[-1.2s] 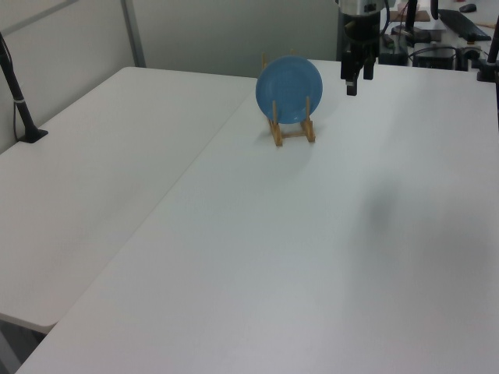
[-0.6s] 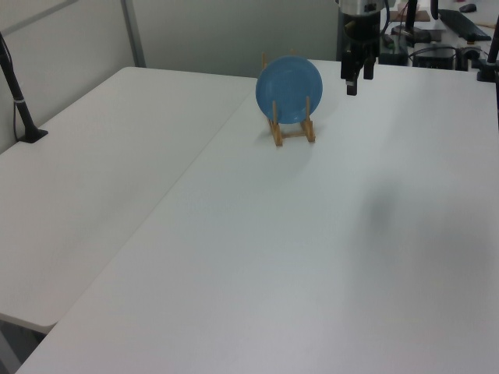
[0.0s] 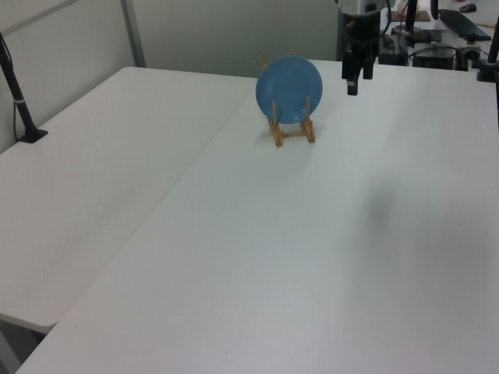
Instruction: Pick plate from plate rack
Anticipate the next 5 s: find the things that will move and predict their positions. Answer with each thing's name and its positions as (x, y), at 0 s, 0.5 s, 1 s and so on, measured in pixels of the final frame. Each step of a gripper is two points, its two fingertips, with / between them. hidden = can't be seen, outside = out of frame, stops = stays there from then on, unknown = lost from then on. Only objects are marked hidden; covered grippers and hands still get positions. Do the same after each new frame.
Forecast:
blue plate: (289, 90) (289, 90) (289, 90) (289, 90) (289, 90) (288, 89) (285, 84) (283, 72) (271, 62) (275, 103) (347, 161)
gripper: (368, 80)/(353, 95) (363, 82)/(353, 97) (324, 51)/(314, 69) (317, 37)/(307, 55) (302, 52)/(296, 68) (297, 53)/(295, 60) (298, 54)/(297, 56) (295, 41)/(294, 43) (293, 9)/(292, 10) (285, 84)/(284, 85) (348, 138)/(348, 139)

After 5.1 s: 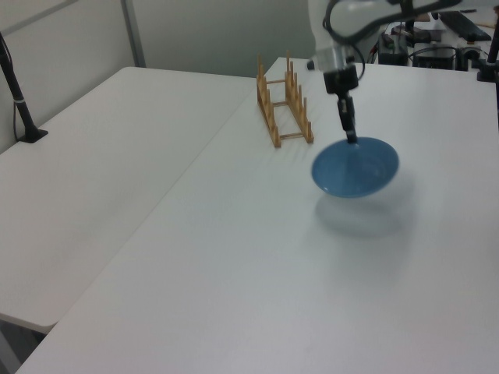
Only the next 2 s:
blue plate: (355, 168) (370, 187) (369, 192) stops
gripper: (353, 141)/(352, 142) (368, 166)/(368, 166) (365, 169)/(367, 175) (351, 134)/(349, 149) (376, 70)/(368, 87)

